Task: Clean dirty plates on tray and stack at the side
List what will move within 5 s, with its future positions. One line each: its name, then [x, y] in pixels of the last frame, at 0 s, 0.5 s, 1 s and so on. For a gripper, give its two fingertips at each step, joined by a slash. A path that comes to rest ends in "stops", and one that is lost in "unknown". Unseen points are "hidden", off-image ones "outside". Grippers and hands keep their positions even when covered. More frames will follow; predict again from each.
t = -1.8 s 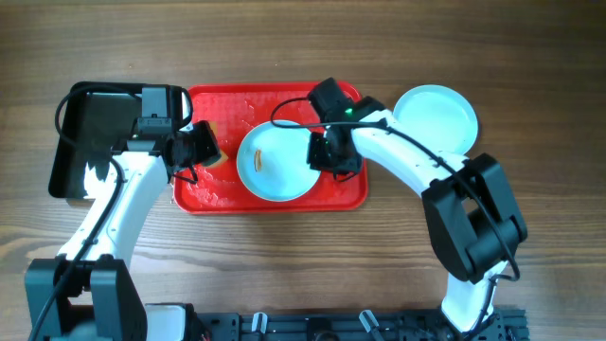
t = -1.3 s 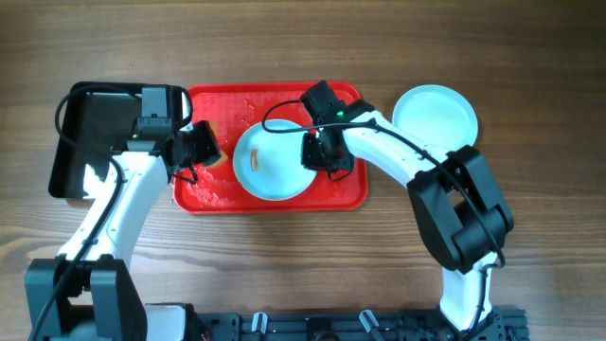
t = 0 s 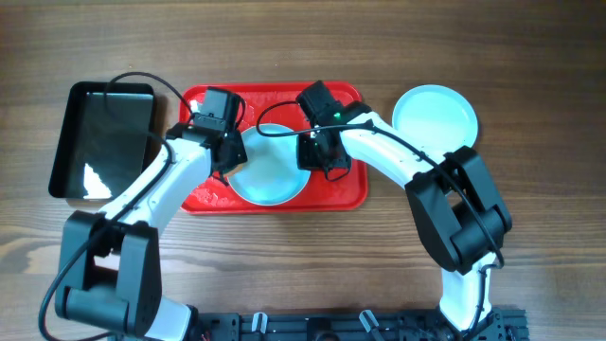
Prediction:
light blue plate: [269, 165] [275, 156] [282, 148] [316, 104] [366, 75] [429, 84] [439, 100] [435, 118] stops
green and orange sponge: [233, 158] hidden hidden hidden [213, 156] [214, 156] [215, 156] [217, 156] hidden hidden [113, 154]
robot's left gripper: [224, 155]/[224, 155] [265, 167]/[265, 167] [199, 146]/[199, 146] [201, 153]/[201, 153] [203, 153]/[203, 153] [203, 153]/[203, 153] [208, 151]/[208, 151] [207, 151]/[209, 150] [207, 154]/[224, 149] [184, 118]/[184, 118] [92, 157]/[109, 143]
robot's right gripper: [310, 164]/[310, 164] [311, 164]/[311, 164] [315, 157]/[315, 157] [374, 70]/[374, 70] [355, 69]/[356, 69] [461, 89]/[462, 89] [472, 128]/[472, 129] [460, 123]/[486, 139] [333, 112]/[371, 115] [320, 110]/[358, 110] [318, 103]/[356, 102]

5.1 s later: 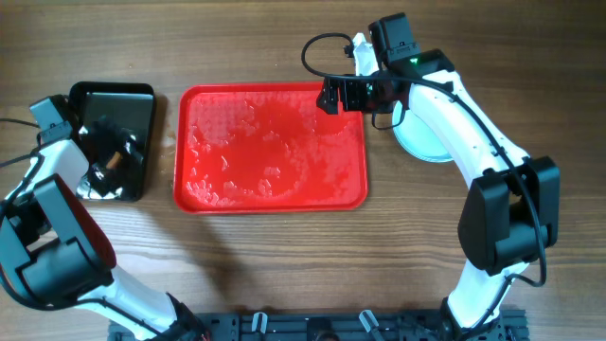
green and orange sponge: [113, 154] [98, 152] stops
robot's left gripper: [85, 163]/[117, 136] [113, 200]/[145, 159] [118, 213]/[150, 171] [179, 177]/[225, 180] [153, 178]/[201, 176] [151, 184]/[199, 180] stops
robot's right gripper: [318, 103]/[356, 102] [318, 103]/[356, 102] [318, 103]/[356, 102] [318, 103]/[356, 102] [319, 103]/[357, 102] [319, 103]/[357, 102] [319, 103]/[357, 102] [338, 89]/[382, 86] [411, 118]/[466, 109] [438, 167]/[485, 165] [430, 175]/[482, 170]

